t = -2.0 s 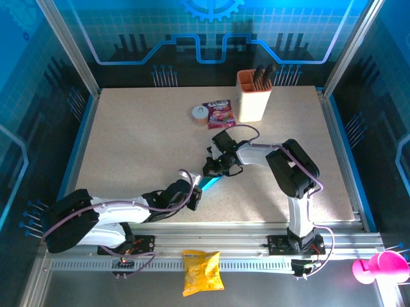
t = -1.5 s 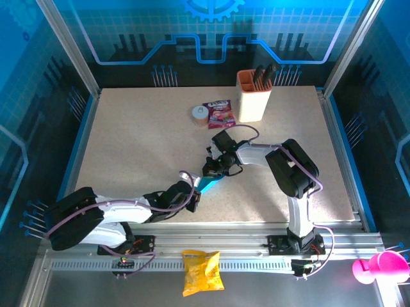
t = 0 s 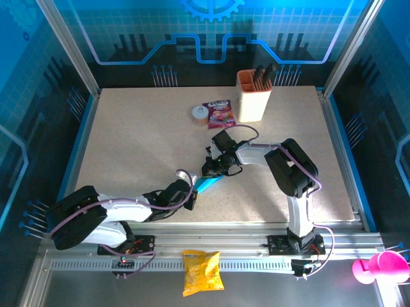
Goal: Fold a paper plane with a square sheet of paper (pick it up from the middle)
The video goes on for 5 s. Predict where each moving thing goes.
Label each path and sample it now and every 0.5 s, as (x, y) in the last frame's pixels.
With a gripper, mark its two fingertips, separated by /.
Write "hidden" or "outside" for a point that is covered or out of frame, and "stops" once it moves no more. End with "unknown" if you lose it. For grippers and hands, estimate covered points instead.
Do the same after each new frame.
robot's left gripper: (195, 191)/(195, 191) (196, 191)/(197, 191) (198, 193)/(199, 193) (203, 196)/(203, 196) (204, 198)/(204, 198) (204, 198)/(204, 198) (205, 198)/(205, 198) (197, 191)/(208, 196) (193, 194)/(206, 202) (197, 196)/(209, 207) (202, 199)/(207, 204)
robot's right gripper: (204, 177)/(204, 177) (203, 177)/(204, 177) (210, 162)/(219, 164) (219, 185)/(232, 189) (216, 184)/(228, 188) (215, 184)/(223, 187) (219, 187)/(219, 187) stops

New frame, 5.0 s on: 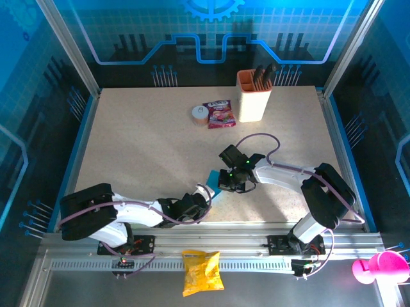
blue paper plane: (213, 185) (213, 184) (214, 184) (213, 182) (210, 182) (207, 182) (205, 182) stops
robot's left gripper: (202, 199)/(207, 204) (207, 201)/(207, 202) (206, 201)/(206, 201) (207, 200)/(207, 200) (204, 198)/(204, 198) (204, 198)/(204, 198) (203, 197)/(203, 197) (197, 189)/(204, 192) (206, 200)/(207, 200) (202, 199)/(202, 199) (199, 196)/(199, 196)
robot's right gripper: (222, 188)/(222, 188) (219, 184)/(225, 185) (223, 188)/(225, 189) (214, 193)/(215, 193) (210, 192)/(211, 192) (206, 192)/(206, 192) (203, 191)/(203, 191) stops

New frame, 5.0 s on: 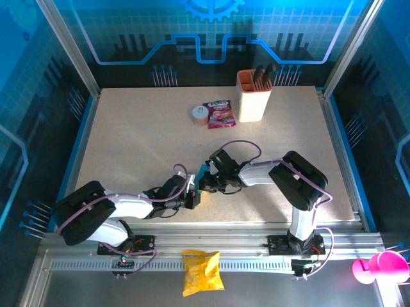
blue paper plane: (204, 180) (207, 177) (209, 175) (211, 174) (211, 174) (210, 175) (211, 174) (211, 174) (210, 174) stops
robot's right gripper: (201, 190)/(201, 190) (204, 185)/(205, 186) (208, 177)/(213, 179) (219, 166)/(223, 169) (225, 168)/(225, 168) (204, 179)/(204, 179) (215, 170)/(215, 170) (237, 159)/(237, 159) (206, 174)/(206, 174) stops

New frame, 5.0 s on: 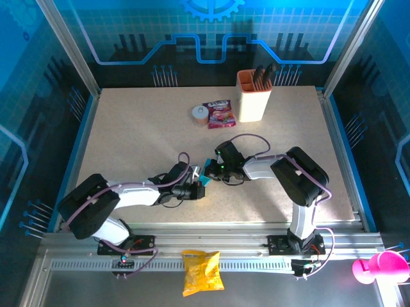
blue paper plane: (207, 175) (206, 174) (204, 173) (204, 173) (206, 174) (210, 175) (211, 175) (212, 175) (214, 176) (215, 177) (216, 179)
robot's left gripper: (204, 192)/(205, 192) (207, 183)/(207, 183) (204, 183)/(204, 183) (198, 190)/(198, 190) (192, 202)/(192, 202) (180, 187)/(187, 186) (193, 168)/(200, 167) (201, 174)/(206, 174) (200, 174)/(206, 174) (200, 168)/(205, 167) (210, 174)/(215, 173)
robot's right gripper: (206, 176)/(206, 176) (206, 175)/(206, 175) (205, 174)/(205, 174) (204, 175)/(204, 175) (204, 175)/(204, 175) (215, 163)/(216, 164) (231, 175)/(231, 175) (223, 177)/(223, 177) stops

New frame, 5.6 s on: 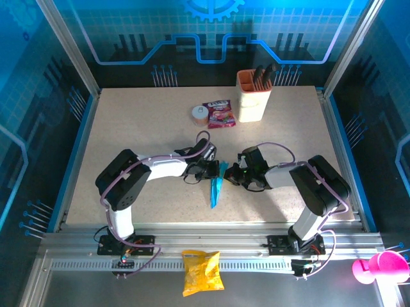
blue paper plane: (218, 181) (207, 182) (197, 183) (198, 186) (200, 188) (200, 187) (202, 187) (201, 188) (200, 188) (199, 188) (198, 182)
robot's left gripper: (217, 175)/(217, 175) (200, 166)/(200, 166) (195, 174)/(197, 174) (193, 178)/(203, 181) (193, 179)/(205, 182) (195, 174)/(208, 177) (195, 173)/(209, 176) (198, 170)/(213, 173) (200, 177)/(215, 180) (190, 183)/(205, 186) (189, 176)/(204, 177)
robot's right gripper: (223, 178)/(223, 178) (226, 173)/(226, 173) (229, 191)/(229, 191) (228, 192)/(228, 192) (228, 190)/(228, 190) stops

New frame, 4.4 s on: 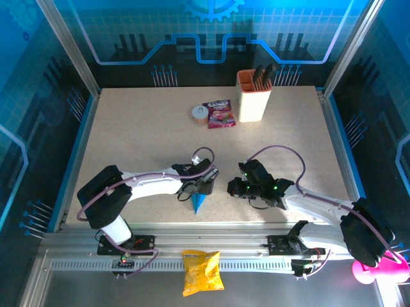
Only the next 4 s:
blue paper plane: (200, 189) (198, 184) (199, 171) (199, 173) (197, 173) (194, 172) stops
robot's left gripper: (192, 182)/(207, 185) (189, 179)/(204, 181) (190, 168)/(206, 168) (192, 169)/(208, 170) (192, 166)/(209, 167) (189, 150)/(210, 152) (127, 130)/(152, 123) (115, 150)/(137, 144) (129, 144)/(151, 142)
robot's right gripper: (228, 188)/(229, 188) (229, 188)/(229, 188) (232, 186)/(232, 186) (234, 186)/(234, 186) (236, 186)/(236, 186) (237, 172)/(250, 175) (276, 143)/(300, 148) (274, 149)/(296, 151) (267, 145)/(289, 144)

